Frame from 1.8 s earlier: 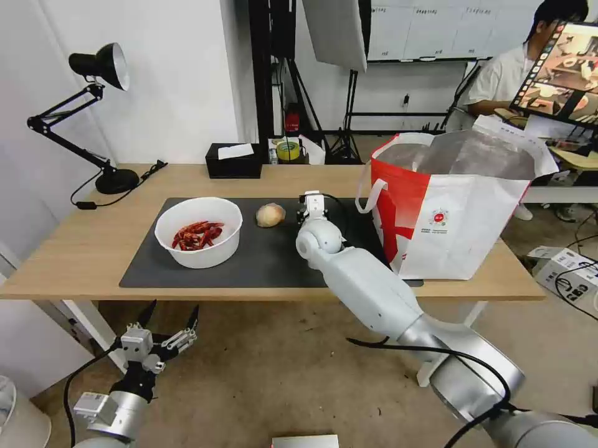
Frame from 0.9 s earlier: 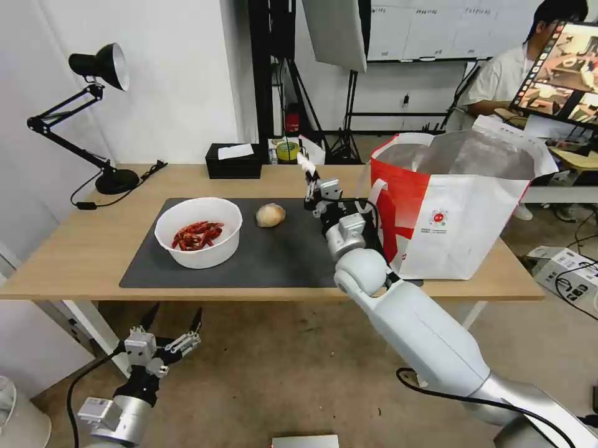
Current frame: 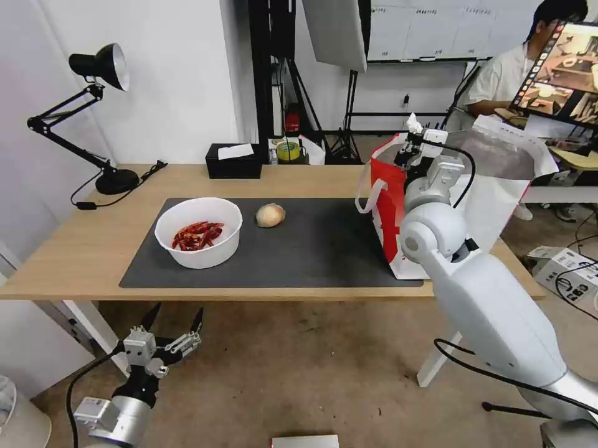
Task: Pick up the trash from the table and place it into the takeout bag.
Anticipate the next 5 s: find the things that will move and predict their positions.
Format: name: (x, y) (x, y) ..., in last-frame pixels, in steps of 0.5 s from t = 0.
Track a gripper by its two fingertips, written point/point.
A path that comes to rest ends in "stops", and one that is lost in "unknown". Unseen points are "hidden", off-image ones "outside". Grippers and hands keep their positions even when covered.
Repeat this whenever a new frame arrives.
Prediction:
robot's left gripper: (159, 306)/(203, 310) (162, 306)/(206, 311) (161, 304)/(205, 308) (159, 299)/(204, 304) (162, 306)/(206, 311) (164, 311)/(208, 316) (164, 310)/(208, 315) (154, 309)/(199, 314) (151, 313)/(196, 319) stops
robot's right gripper: (416, 132)/(412, 132) (438, 130)/(409, 126) (425, 127)/(380, 121) (395, 182)/(354, 193) (420, 283)/(379, 293) (413, 308)/(374, 317) (374, 271)/(337, 285) (322, 216)/(286, 228) (293, 186)/(261, 192) (286, 195)/(256, 202) (287, 207)/(258, 216)

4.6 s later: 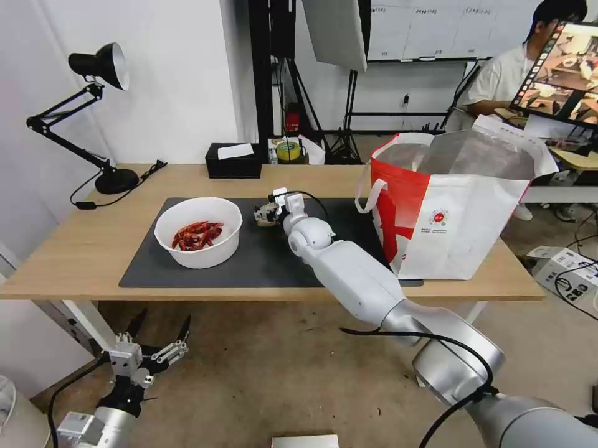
round tan bun: (270, 216) (273, 212) (276, 209) (278, 205) (339, 173) (400, 141) (448, 116) hidden hidden hidden hidden
robot's left gripper: (145, 312)/(190, 318) (147, 313)/(192, 318) (146, 313)/(191, 317) (144, 312)/(190, 316) (151, 312)/(196, 316) (159, 314)/(204, 320) (173, 318)/(218, 324) (168, 316)/(213, 322) (167, 316)/(212, 321) (163, 311)/(209, 316) (163, 308)/(208, 313)
robot's right gripper: (287, 200)/(257, 208) (285, 208)/(257, 218) (279, 210)/(259, 217) (278, 205)/(275, 206) (307, 179)/(303, 180) (387, 128)/(382, 129) (445, 126)/(441, 125) (448, 127)/(420, 126) (453, 139)/(406, 135) (449, 135)/(402, 132) (398, 171)/(356, 181)

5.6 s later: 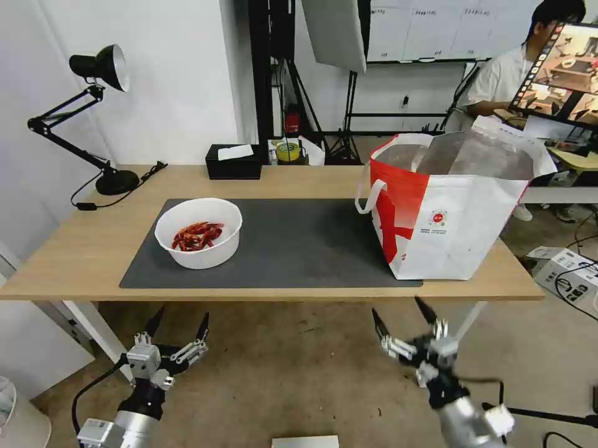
white bowl of crayfish shells: (198, 232) (198, 232) (198, 232) (198, 232) (198, 232) (198, 232) (198, 232) (198, 232) (197, 235) (203, 229) (246, 192)
robot's left gripper: (163, 310)/(208, 315) (165, 313)/(211, 319) (158, 297)/(204, 303) (132, 237)/(177, 244) (139, 218)/(177, 223) (137, 228)/(171, 226) (147, 230)/(181, 225) (153, 233)/(181, 230) (165, 234)/(174, 232) (168, 231)/(168, 231) (209, 184)/(209, 184)

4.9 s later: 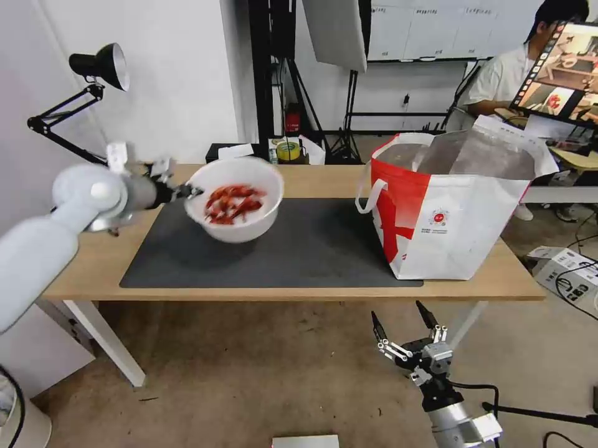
white bowl of crayfish shells: (235, 199) (294, 165) (343, 140) (402, 117) (452, 118) (453, 119) (446, 143) (439, 168) hidden hidden hidden
robot's left gripper: (198, 195)/(198, 195) (258, 152)/(258, 152) (291, 130)/(291, 130) (346, 105)/(346, 105) (399, 108)/(399, 108) (398, 103)/(398, 103) (405, 116)/(405, 116) (408, 140)/(412, 141) (388, 142)/(415, 147) (316, 141)/(354, 148) (238, 199)/(273, 204)

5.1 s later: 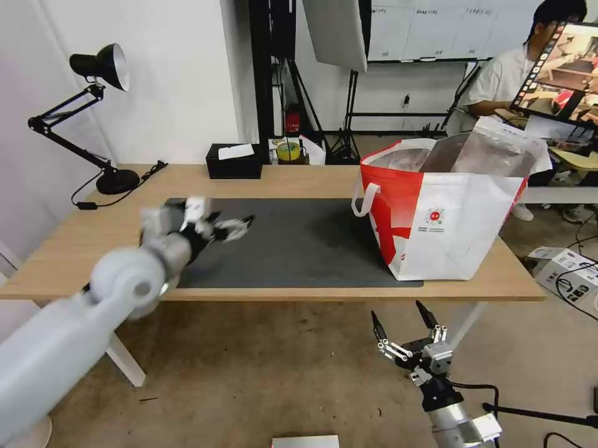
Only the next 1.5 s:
robot's left gripper: (218, 214)/(253, 217) (174, 250)/(212, 251) (140, 262)/(183, 261) (121, 292)/(168, 294)

